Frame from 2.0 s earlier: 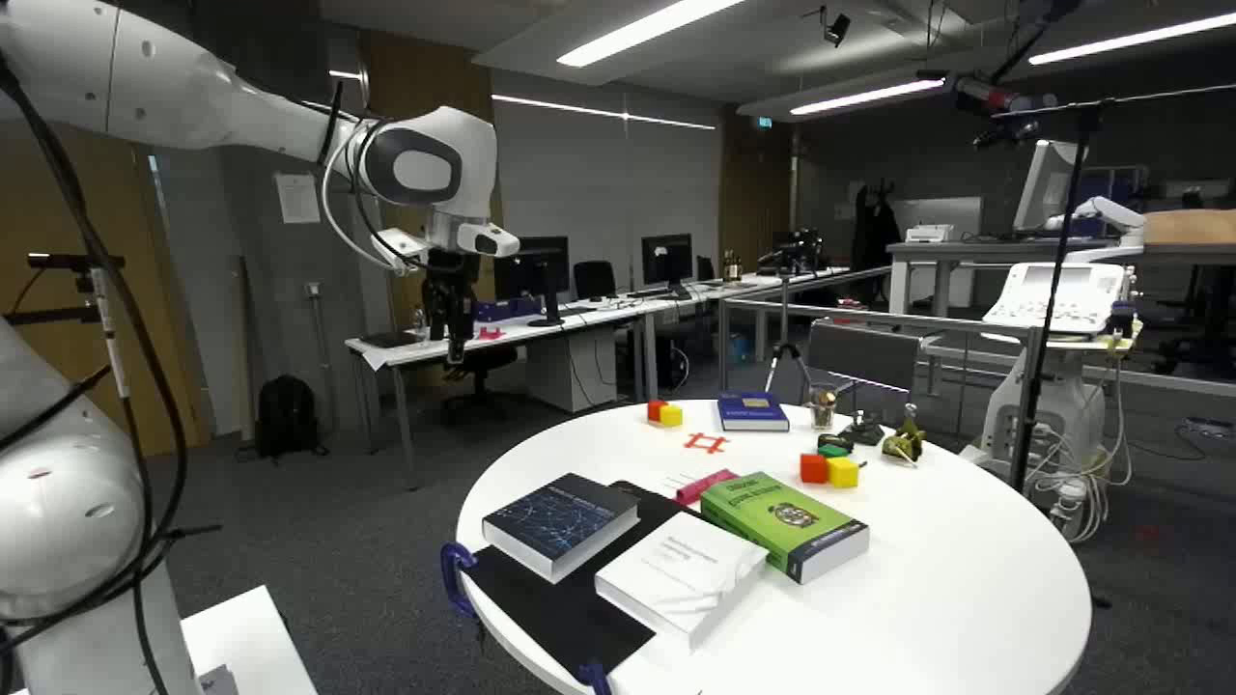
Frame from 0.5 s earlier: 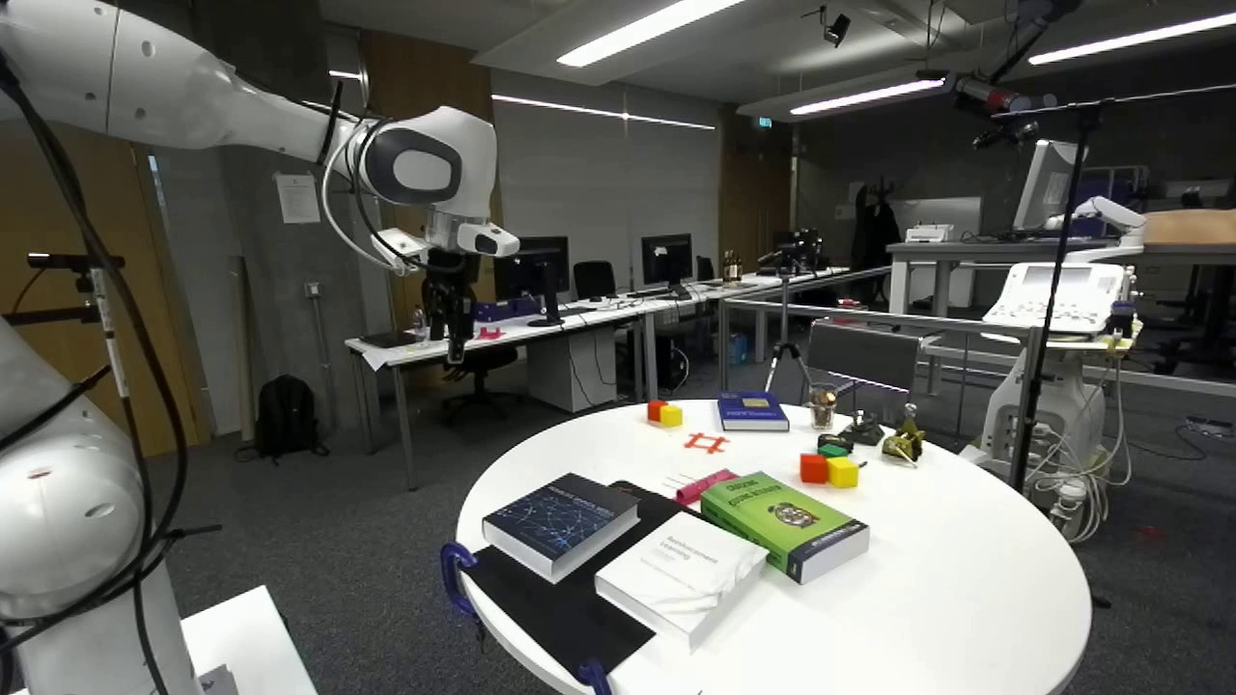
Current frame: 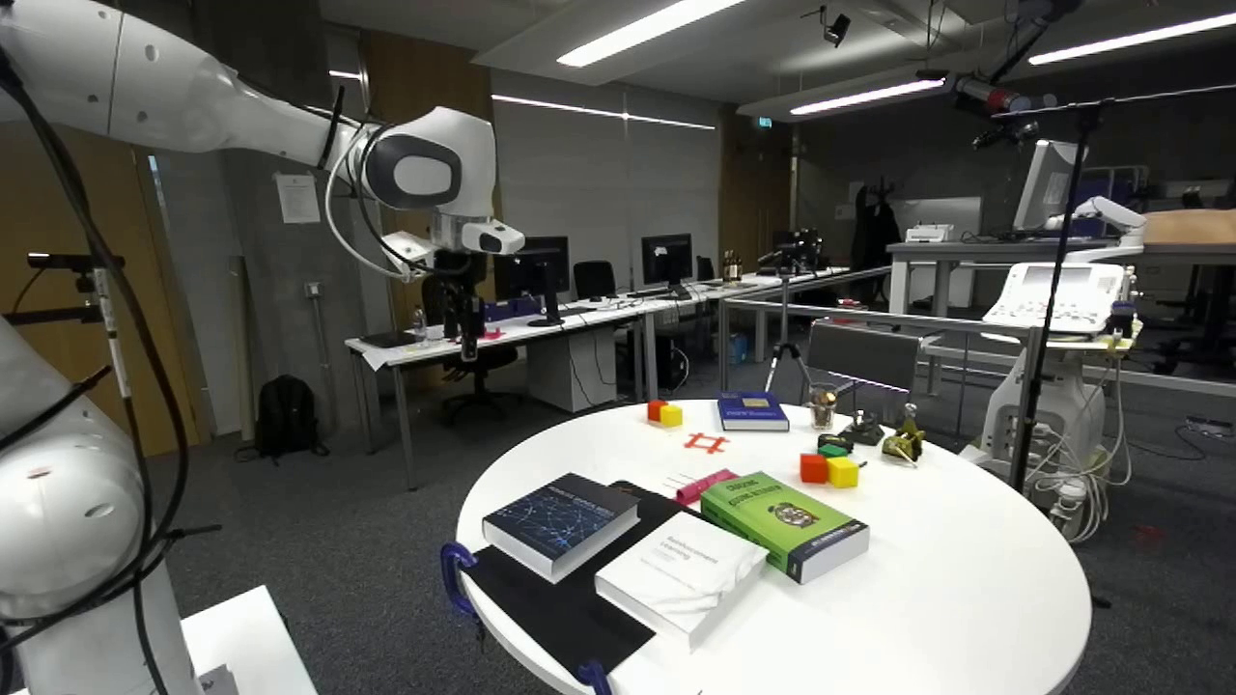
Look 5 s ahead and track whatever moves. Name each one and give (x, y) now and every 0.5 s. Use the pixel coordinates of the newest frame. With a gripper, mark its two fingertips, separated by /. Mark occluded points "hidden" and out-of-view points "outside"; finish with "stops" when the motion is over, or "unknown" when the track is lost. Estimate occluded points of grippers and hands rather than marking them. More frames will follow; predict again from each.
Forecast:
gripper: (471, 360)/(454, 339) (541, 383)/(533, 357) (601, 429)/(605, 396) (632, 491)/(654, 455) (591, 499)/(626, 472) (580, 510)/(616, 487) (596, 529)/(630, 502) (597, 528)/(630, 502) (596, 534)/(629, 508) (595, 550)/(628, 525) (601, 565)/(631, 539)

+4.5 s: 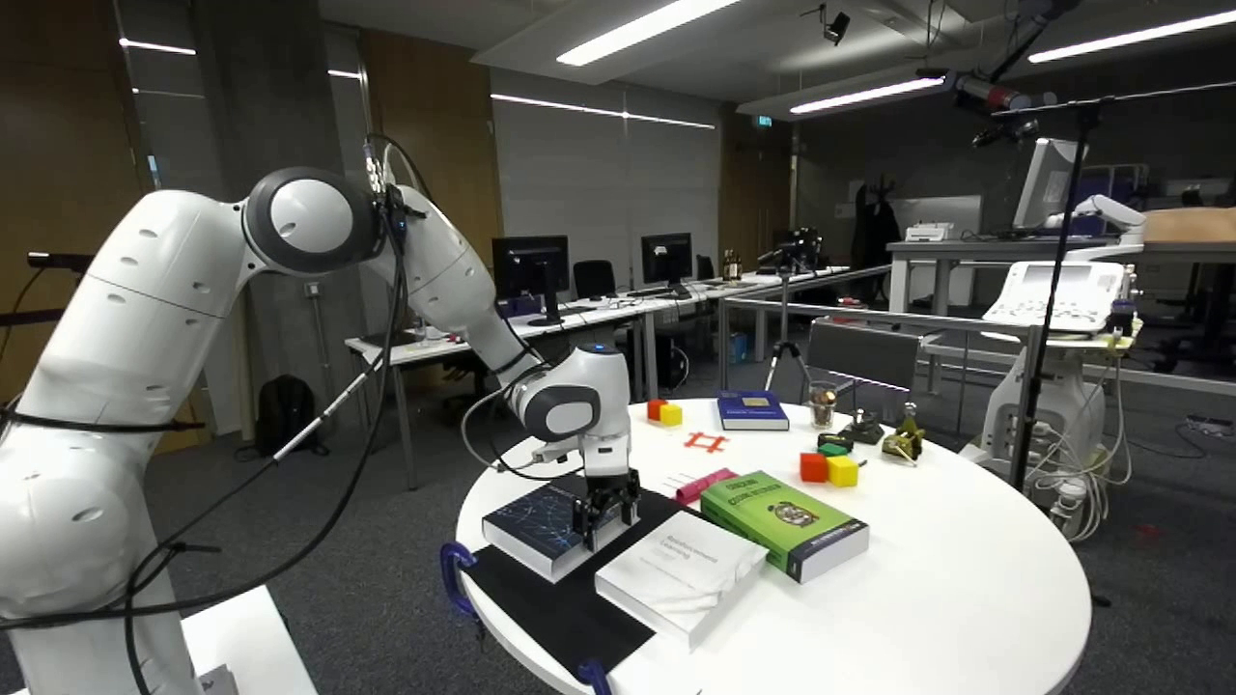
dark blue hardcover book with network pattern: (560, 525) (559, 524) (557, 524) (554, 522) (544, 518) (529, 512) (517, 507) (510, 505) (501, 502) (497, 498) (493, 496)
gripper: (594, 549)/(627, 524) (601, 564)/(631, 539) (598, 564)/(626, 539) (597, 559)/(624, 534) (585, 551)/(612, 527) (570, 541)/(595, 518) (558, 535)/(583, 513) (550, 531)/(574, 509) (545, 523)/(568, 501) (547, 509)/(567, 486) (542, 505)/(562, 483)

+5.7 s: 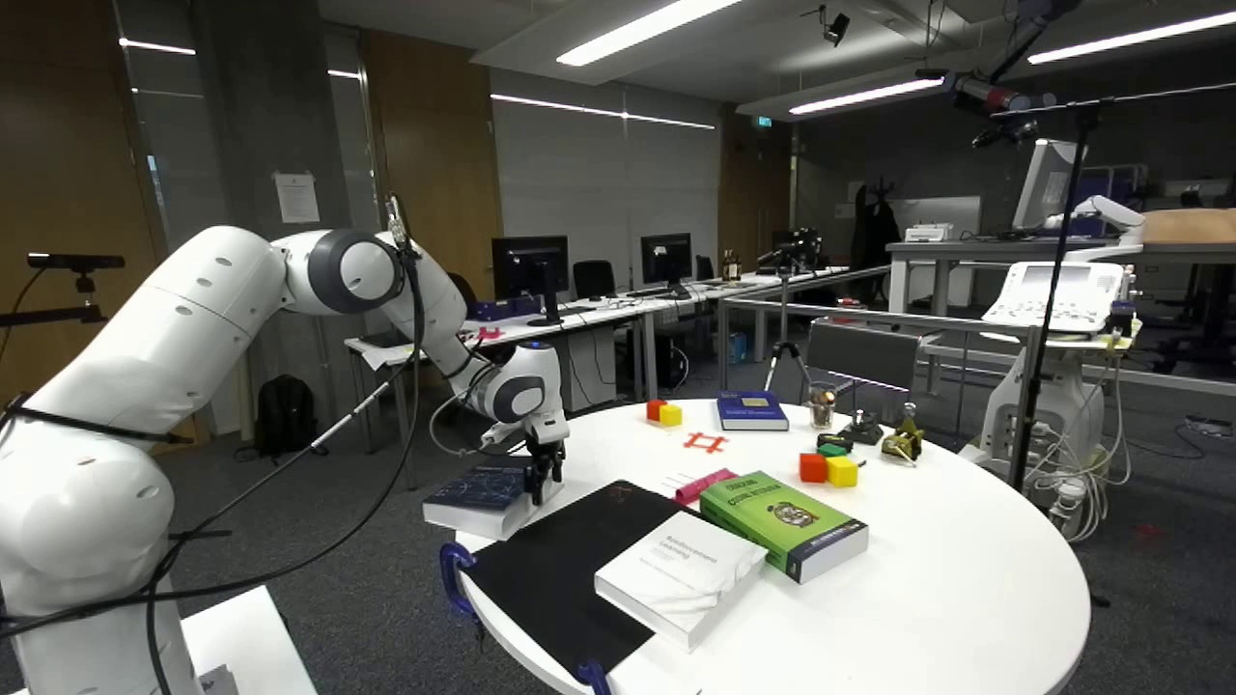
gripper: (540, 504)/(558, 481) (543, 508)/(558, 485) (543, 508)/(557, 485) (543, 502)/(556, 480) (542, 500)/(554, 477) (537, 501)/(548, 478) (540, 499)/(550, 477) (549, 489)/(557, 468) (536, 457)/(542, 439) (505, 440)/(505, 429) (463, 445)/(451, 442)

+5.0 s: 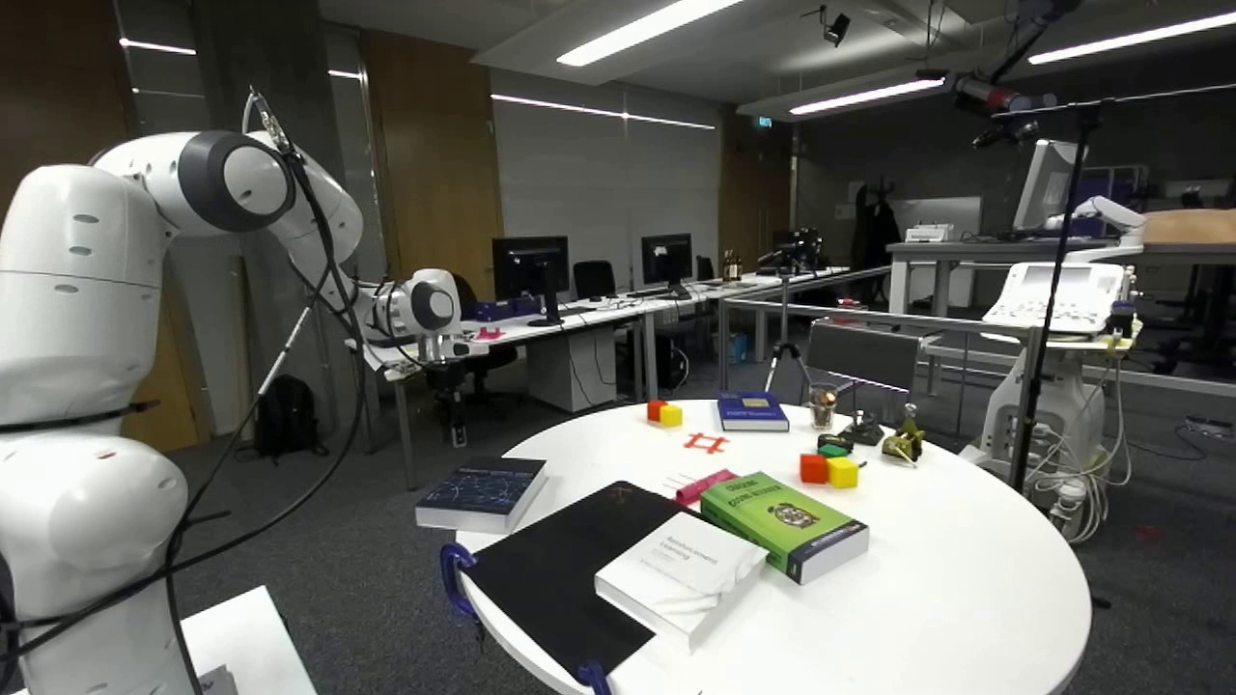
gripper: (463, 445)/(451, 442) (444, 453)/(425, 453) (444, 453)/(425, 453) (444, 453)/(425, 453) (436, 445)/(416, 449) (423, 441)/(401, 456) (425, 450)/(406, 471) (428, 454)/(413, 480) (434, 460)/(421, 489) (444, 468)/(434, 497) (447, 473)/(438, 502)

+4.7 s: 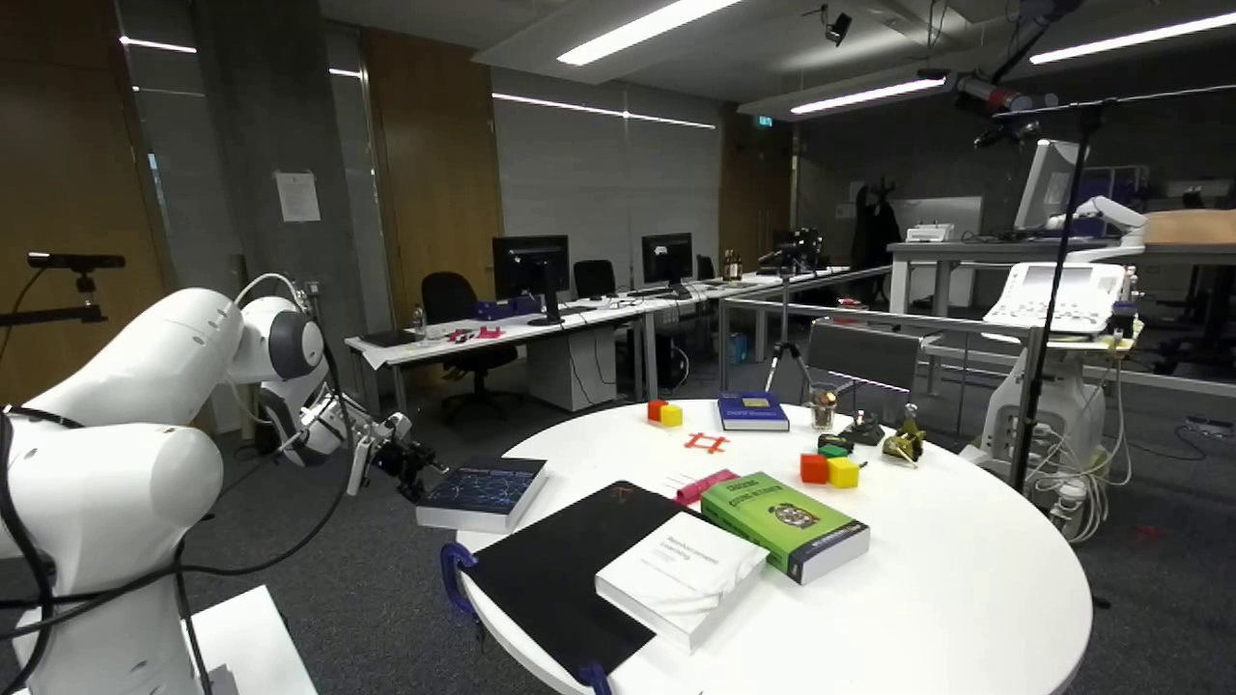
dark blue hardcover book with network pattern: (481, 494) (481, 494) (481, 494) (481, 494) (481, 494) (481, 494) (481, 494) (481, 494) (481, 493) (483, 484) (492, 471)
gripper: (447, 471)/(437, 500) (446, 472)/(439, 502) (444, 477)/(440, 508) (445, 477)/(445, 510) (451, 472)/(453, 505) (454, 467)/(458, 500) (459, 472)/(463, 501) (462, 478)/(464, 497) (462, 476)/(464, 494) (463, 464)/(465, 482) (472, 452)/(475, 469)

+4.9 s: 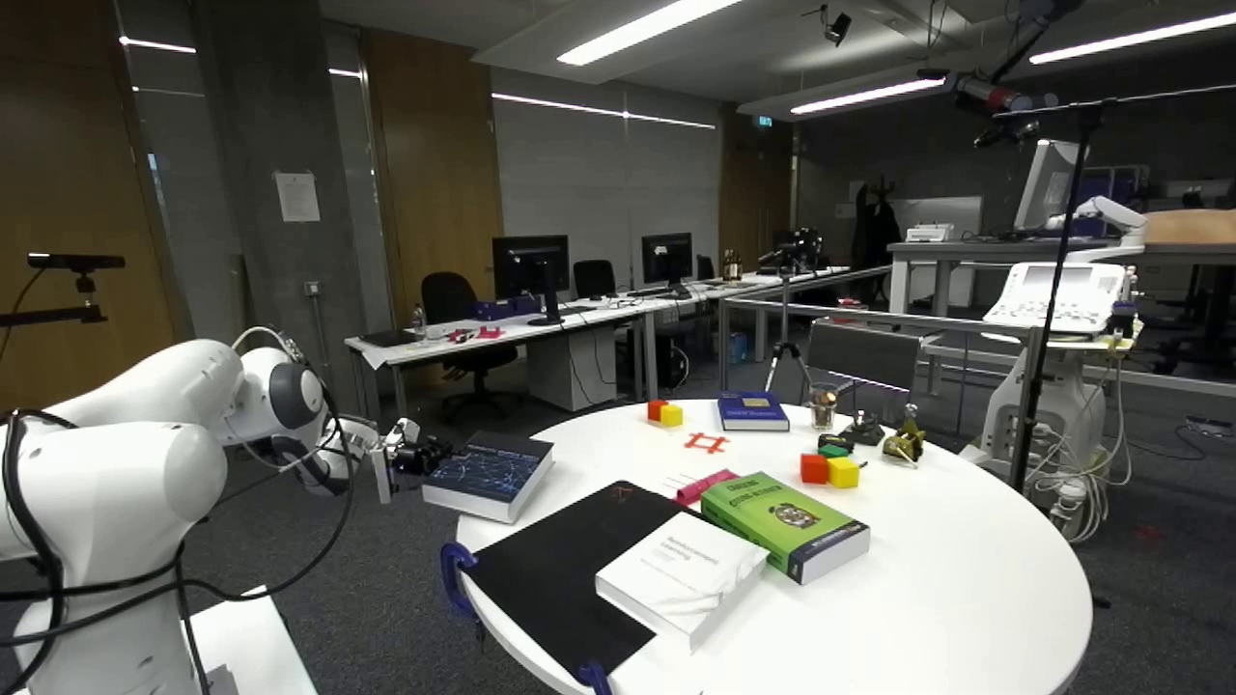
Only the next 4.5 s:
dark blue hardcover book with network pattern: (489, 475) (501, 462) (511, 450) (520, 445) (533, 442) (552, 436) (568, 430) (579, 428) (593, 440) (603, 448)
gripper: (469, 455)/(471, 473) (482, 441)/(484, 459) (493, 431)/(496, 449) (498, 425)/(502, 443) (513, 418)/(517, 436) (534, 409)/(538, 428) (550, 402)/(553, 421) (560, 397)/(562, 417) (575, 404)/(575, 423) (588, 408)/(587, 428)

